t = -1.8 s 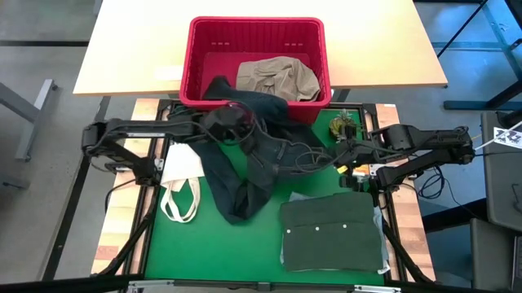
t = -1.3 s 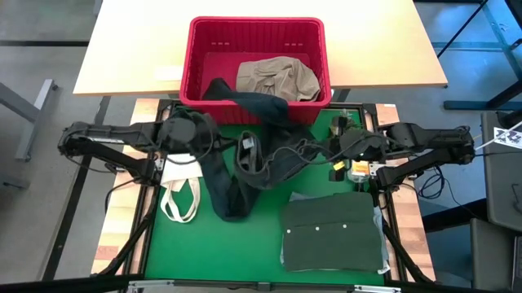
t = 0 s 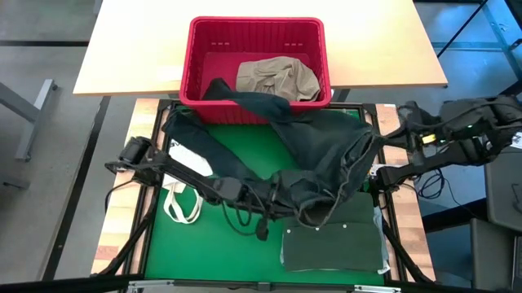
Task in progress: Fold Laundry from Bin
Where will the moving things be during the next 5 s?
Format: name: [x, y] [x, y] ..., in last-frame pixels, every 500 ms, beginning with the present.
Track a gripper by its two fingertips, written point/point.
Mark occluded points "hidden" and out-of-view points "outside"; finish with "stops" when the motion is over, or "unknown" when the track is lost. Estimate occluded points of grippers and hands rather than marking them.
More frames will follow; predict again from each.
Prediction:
dark blue jeans: [288, 160] [285, 163] [282, 165] [282, 165] [281, 164] [281, 164] [281, 164] [288, 170] [295, 175] stops
left gripper: [300, 207]/[299, 210] [307, 213]/[305, 216] [312, 217]/[310, 221] [313, 212]/[312, 215] [314, 206]/[313, 210] [316, 202]/[315, 205] [317, 197]/[314, 211] [293, 168]/[292, 183] [270, 161]/[270, 174] [236, 160]/[235, 175] [221, 159]/[219, 176]
right gripper: [380, 138]/[380, 141] [382, 139]/[384, 150] [383, 142]/[385, 157] [359, 163]/[358, 178] [336, 184]/[332, 199] [316, 201]/[311, 216] [314, 209]/[312, 213] [353, 227]/[351, 230] [379, 245]/[377, 249] stops

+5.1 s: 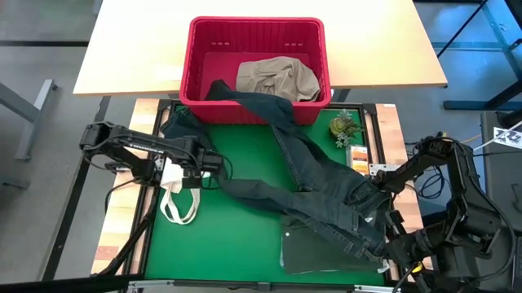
dark blue jeans: [296, 176] [296, 176] [296, 176] [296, 176] [296, 184] [297, 192] [297, 197] [295, 200] [291, 201] stops
left gripper: [219, 159]/[217, 177] [216, 155]/[216, 171] [215, 156]/[215, 166] [214, 157]/[214, 162] [205, 170]/[203, 173] [193, 191]/[190, 194] [180, 211]/[177, 213] [170, 207]/[172, 212] [172, 193]/[183, 197] [189, 176]/[201, 173] [209, 141]/[220, 137]
right gripper: [382, 248]/[380, 251] [382, 248]/[380, 251] [382, 248]/[380, 251] [382, 248]/[380, 251] [385, 255]/[383, 258] [387, 261]/[385, 264] [387, 257]/[384, 265] [385, 251]/[381, 266] [371, 237]/[367, 253] [344, 204]/[338, 219] [332, 178]/[328, 192]

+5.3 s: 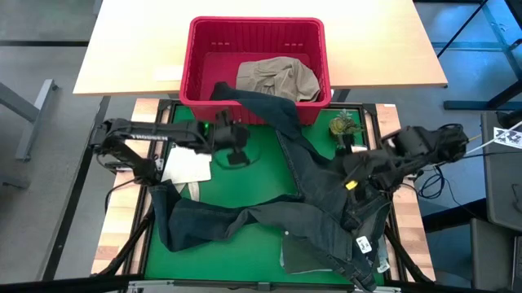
dark blue jeans: [290, 201] [290, 201] [290, 201] [290, 201] [290, 200] [290, 199] [285, 198] [279, 201] [276, 209] stops
left gripper: [219, 114]/[229, 110] [228, 103]/[237, 106] [238, 92]/[244, 103] [242, 90]/[247, 101] [244, 93]/[246, 100] [246, 95]/[246, 99] [229, 110]/[227, 114] [213, 134]/[210, 137] [210, 155]/[207, 158] [212, 156]/[209, 158] [217, 150]/[214, 152]
right gripper: [330, 164]/[328, 177] [330, 165]/[328, 180] [330, 166]/[329, 182] [330, 168]/[329, 182] [329, 170]/[328, 179] [328, 171]/[328, 176] [328, 173]/[328, 177] [325, 175]/[326, 182] [318, 173]/[321, 185] stops

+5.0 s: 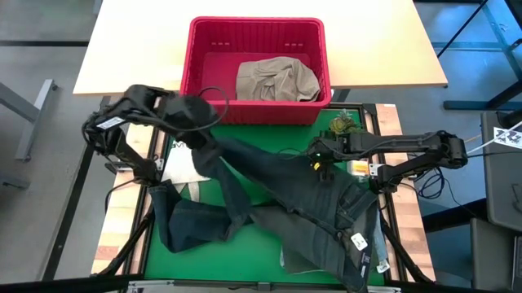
left gripper: [217, 150]/[214, 152] [228, 146]/[224, 148] [228, 139]/[224, 142] [231, 133]/[222, 139] [233, 137]/[220, 144] [241, 157]/[229, 166] [247, 179]/[236, 190] [247, 187]/[238, 197] [243, 188]/[239, 194] [228, 179]/[226, 182] [204, 157]/[201, 160]

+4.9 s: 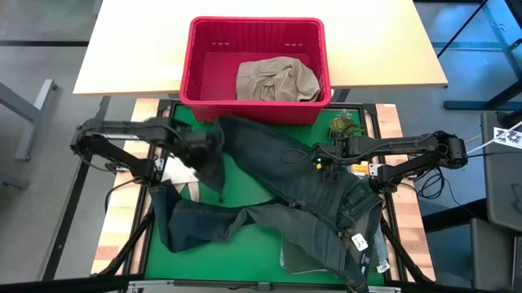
left gripper: [211, 165]/[208, 168] [194, 141]/[191, 144] [191, 136]/[189, 139] [191, 136]/[189, 140] [216, 142]/[214, 145] [258, 150]/[254, 152] [269, 152]/[265, 155] [273, 154]/[268, 157] [269, 152]/[263, 156] [264, 150]/[256, 156] [258, 149]/[249, 155]
right gripper: [326, 177]/[328, 180] [324, 176]/[325, 179] [322, 176]/[324, 180] [322, 178]/[324, 181] [322, 177]/[325, 180] [323, 175]/[328, 178] [321, 177]/[328, 181] [319, 181]/[328, 185] [326, 183]/[336, 187] [335, 183]/[346, 188] [345, 184]/[355, 189]

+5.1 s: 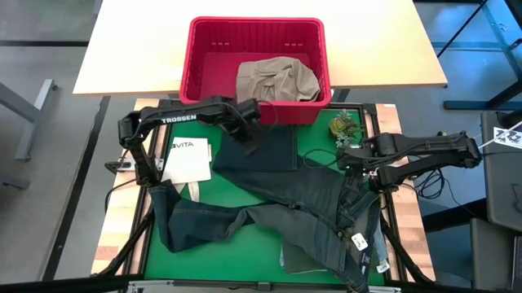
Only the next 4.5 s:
left gripper: [257, 148]/[247, 155] [256, 164]/[246, 169] [258, 169]/[247, 174] [257, 172]/[249, 176] [255, 173]/[250, 176] [255, 173]/[250, 176] [255, 170]/[250, 173] [256, 168]/[251, 171] [263, 170]/[255, 175] [282, 188]/[274, 198]
right gripper: [347, 184]/[357, 189] [349, 188]/[360, 193] [348, 187]/[359, 192] [345, 189]/[357, 193] [343, 195]/[354, 198] [344, 199]/[350, 201] [337, 195]/[341, 197] [334, 180]/[338, 182] [336, 169]/[344, 171] [336, 167]/[348, 169]

